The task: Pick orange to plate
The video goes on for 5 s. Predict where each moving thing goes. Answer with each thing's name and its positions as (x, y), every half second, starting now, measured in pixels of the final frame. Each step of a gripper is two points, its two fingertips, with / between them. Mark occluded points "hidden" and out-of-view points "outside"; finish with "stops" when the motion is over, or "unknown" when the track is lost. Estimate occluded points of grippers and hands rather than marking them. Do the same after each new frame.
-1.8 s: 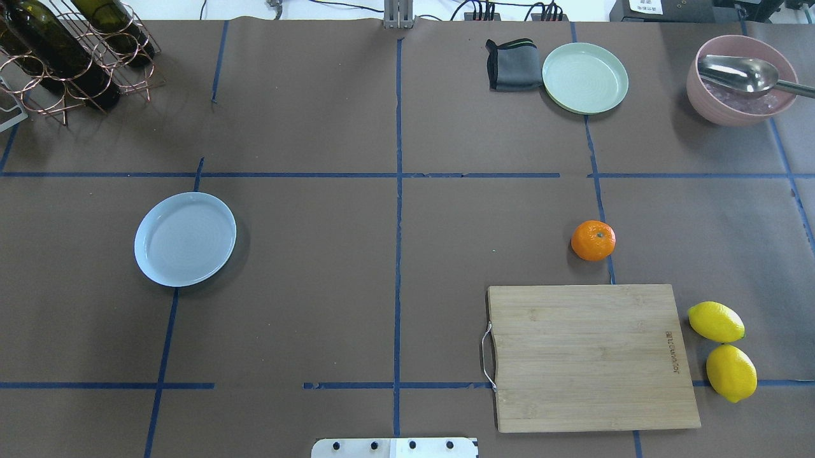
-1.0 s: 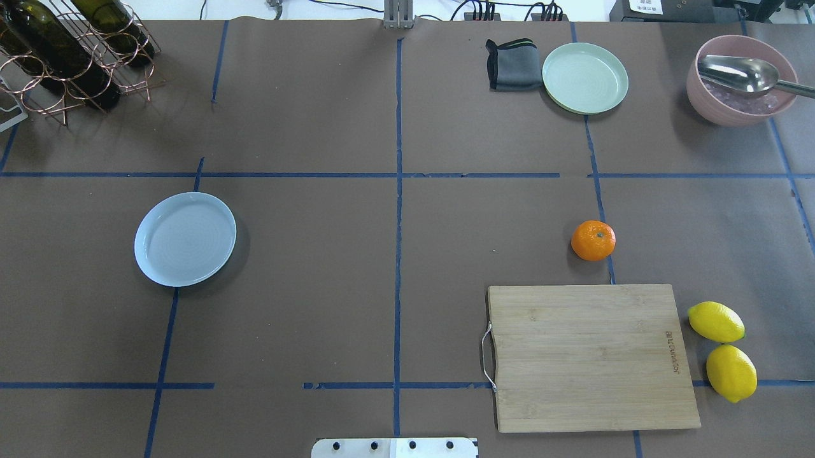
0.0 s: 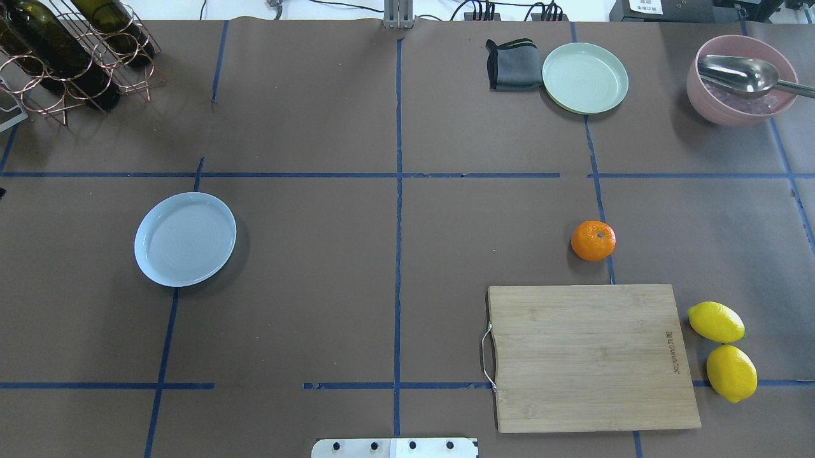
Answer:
light blue plate: (185, 239) (185, 239) (185, 239) (185, 239) (185, 239) (195, 235) (223, 219) (306, 227) (375, 249) (396, 251) (397, 253)
robot's left gripper: outside/(8, 200) (80, 235)/(122, 238) (109, 241)/(149, 240) (119, 241)/(153, 241) (132, 242)/(150, 242) (145, 241)/(148, 241) (168, 217)/(169, 217) (263, 222)/(264, 222) (336, 253)/(337, 253) (351, 254)/(353, 254) (351, 250)/(360, 250)
robot's right gripper: outside outside outside outside outside outside (813, 177)/outside (811, 173)/outside (809, 174)/outside (808, 174)/outside (796, 175)/outside

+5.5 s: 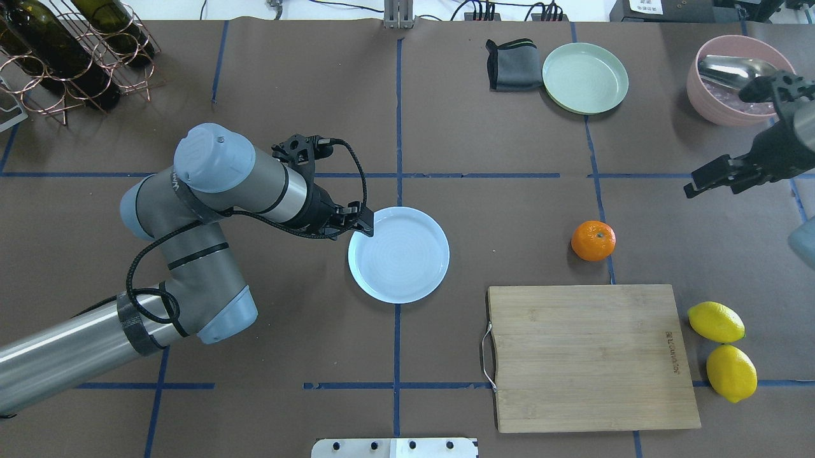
orange: (593, 240) (593, 240) (593, 240) (594, 240) (594, 240) (594, 240) (592, 240) (532, 229) (477, 230) (437, 238) (398, 247)
robot's left gripper: (338, 236)/(371, 233) (335, 237)/(368, 233) (335, 237)/(367, 234) (333, 238)/(366, 235) (333, 238)/(365, 235) (333, 237)/(366, 234) (334, 237)/(368, 233) (332, 237)/(366, 233) (301, 235)/(335, 232) (281, 237)/(316, 233) (280, 237)/(315, 233)
robot's right gripper: (687, 193)/(730, 189) (601, 219)/(647, 220) (582, 223)/(628, 223) (576, 233)/(622, 232) (566, 233)/(611, 232) (568, 235)/(613, 234) (572, 236)/(609, 236) (528, 220)/(565, 224) (425, 219)/(462, 230) (392, 233)/(428, 245) (383, 237)/(418, 248)

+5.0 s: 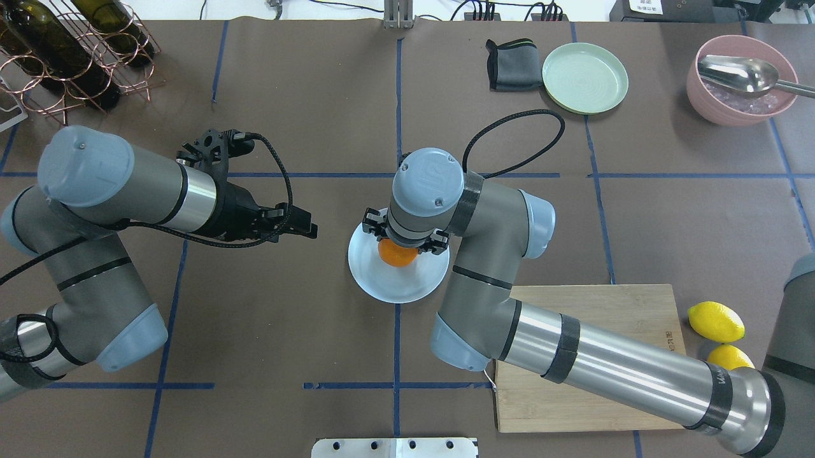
robot's left gripper: (280, 237)/(315, 233) (280, 236)/(316, 232) (260, 231)/(295, 228) (170, 202)/(204, 207) (28, 145)/(60, 162) outside outside outside outside outside outside
robot's right gripper: (383, 237)/(419, 248) (376, 232)/(420, 246) (430, 217)/(477, 235) (600, 208)/(648, 220) (750, 200)/(797, 199) outside outside outside outside outside outside

